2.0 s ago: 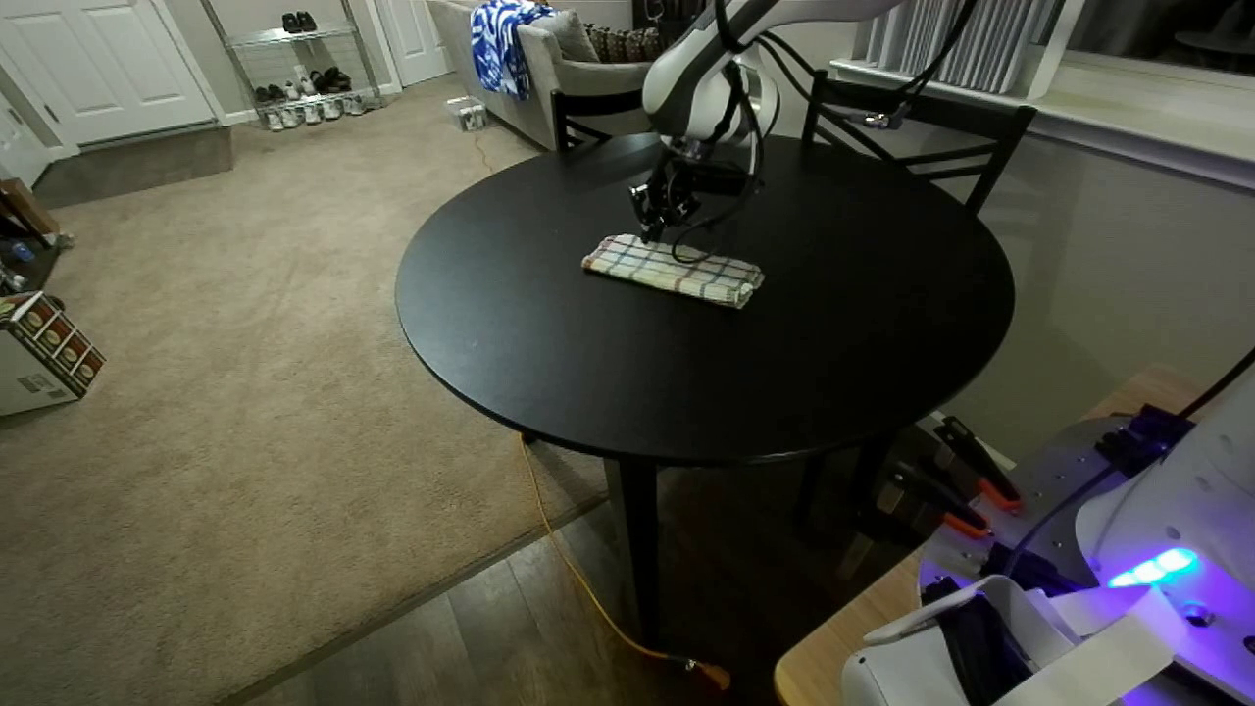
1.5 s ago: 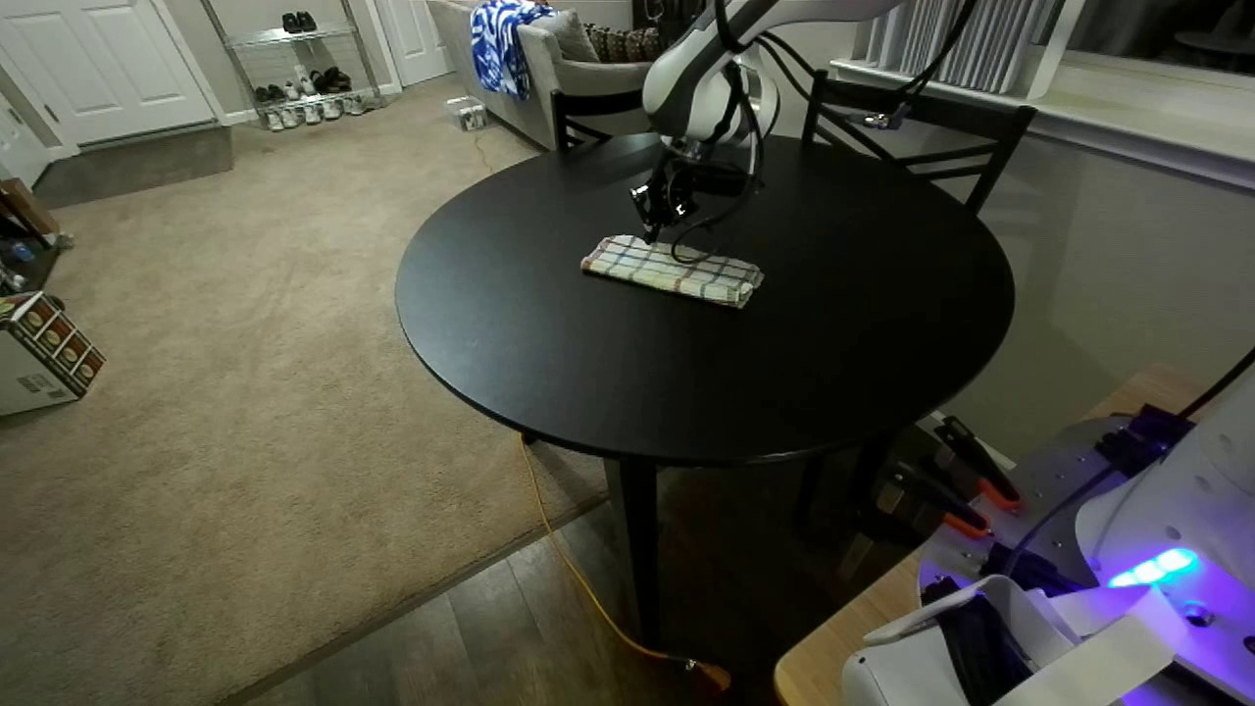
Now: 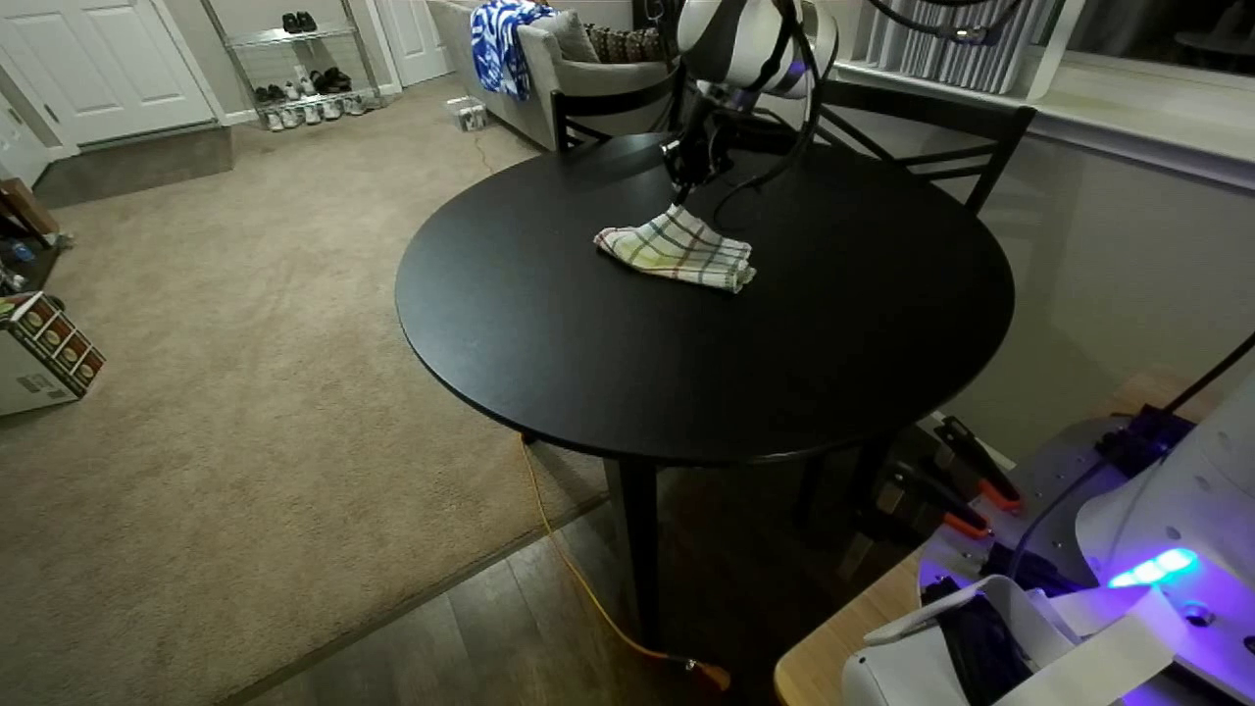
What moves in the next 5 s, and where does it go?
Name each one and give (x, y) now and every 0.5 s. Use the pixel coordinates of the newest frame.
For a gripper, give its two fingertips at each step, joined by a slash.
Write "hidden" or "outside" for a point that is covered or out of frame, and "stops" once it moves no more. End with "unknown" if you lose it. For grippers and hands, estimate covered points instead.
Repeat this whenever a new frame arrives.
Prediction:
plaid dish towel: (678, 249) (688, 260) (687, 264) (688, 283) (678, 293) (676, 301) (680, 303) (678, 302) (675, 302) (665, 307) (662, 312)
gripper: (676, 203)/(676, 203) (701, 254)/(701, 254) (698, 262)/(697, 262) (657, 287)/(657, 287) (628, 288)/(628, 288) (623, 320)/(623, 320) (641, 328)/(641, 328) (637, 331)/(636, 331) (626, 323)/(626, 323) (598, 332)/(597, 332) (609, 347)/(592, 360)

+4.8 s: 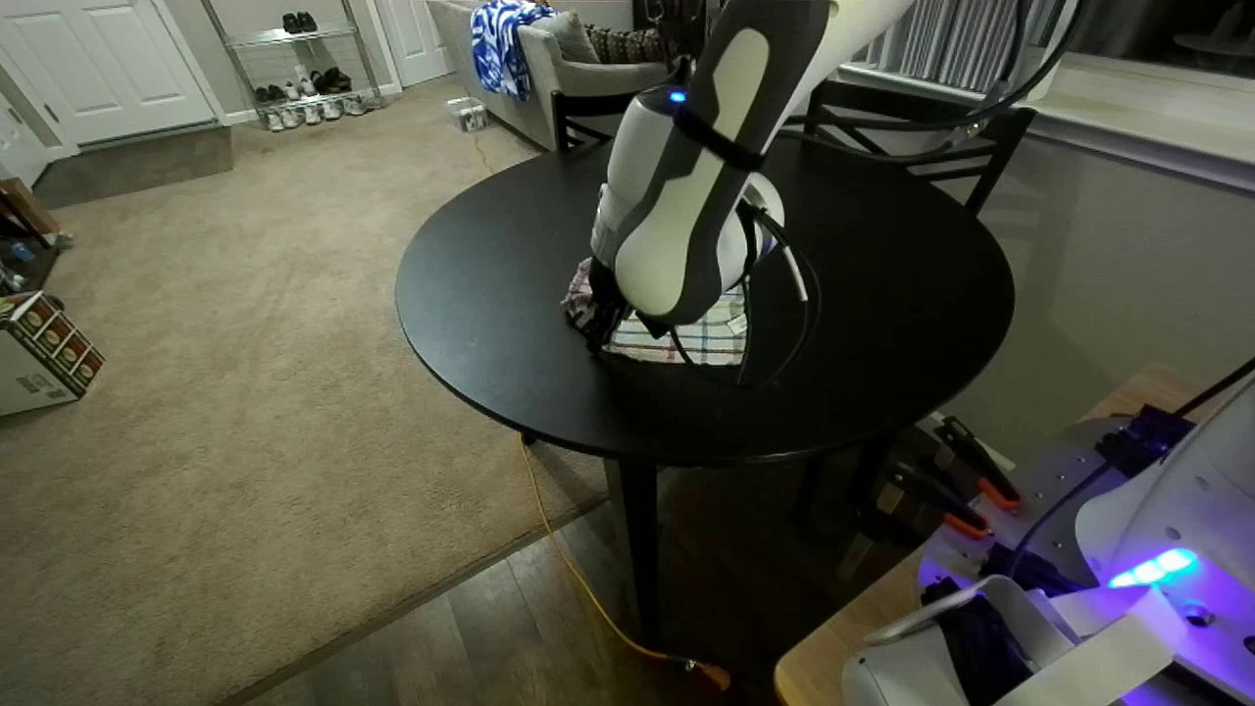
gripper: (601, 343)/(592, 349) (621, 332)/(591, 354) (649, 279)/(603, 299) (682, 249)/(633, 257) (694, 281)/(648, 290) (677, 312)/(633, 326) (646, 306)/(602, 323) (629, 306)/(585, 324) (621, 307)/(577, 324) (614, 310)/(570, 328) (608, 325)/(563, 344)

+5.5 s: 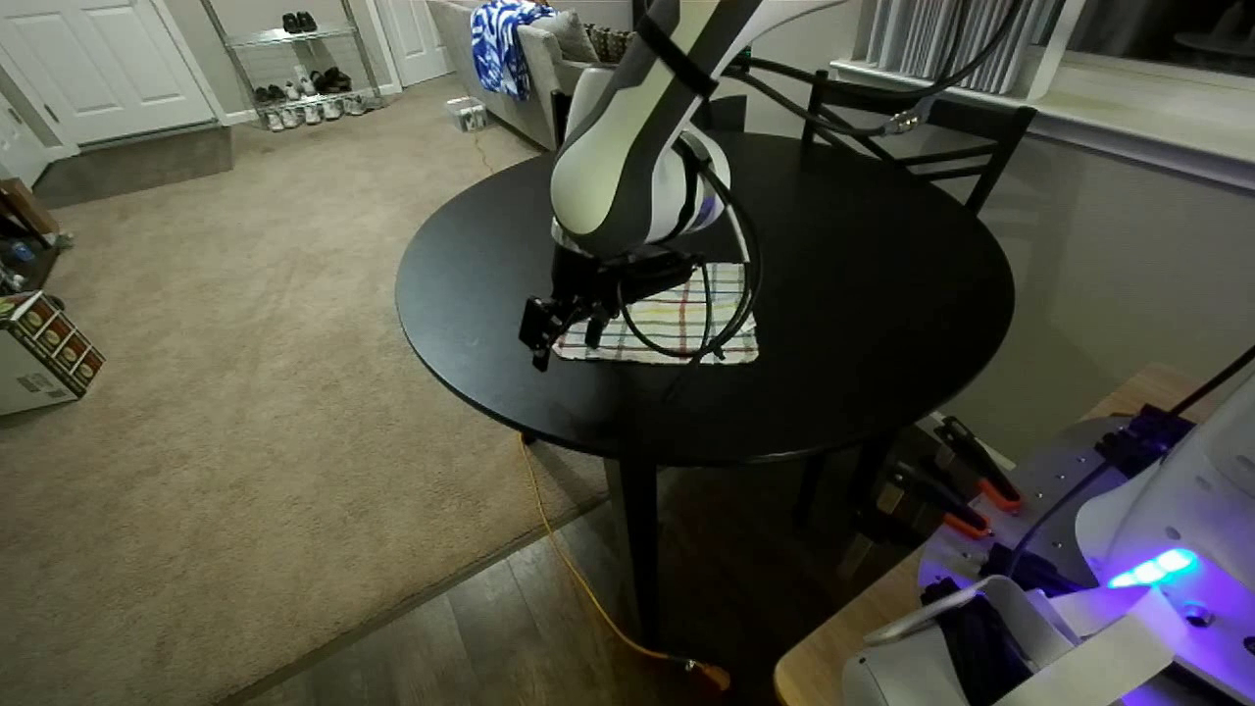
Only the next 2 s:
gripper: (589, 347)/(541, 367) (591, 341)/(542, 363) (652, 265)/(603, 281) (724, 221)/(669, 232) (747, 202)/(690, 212)

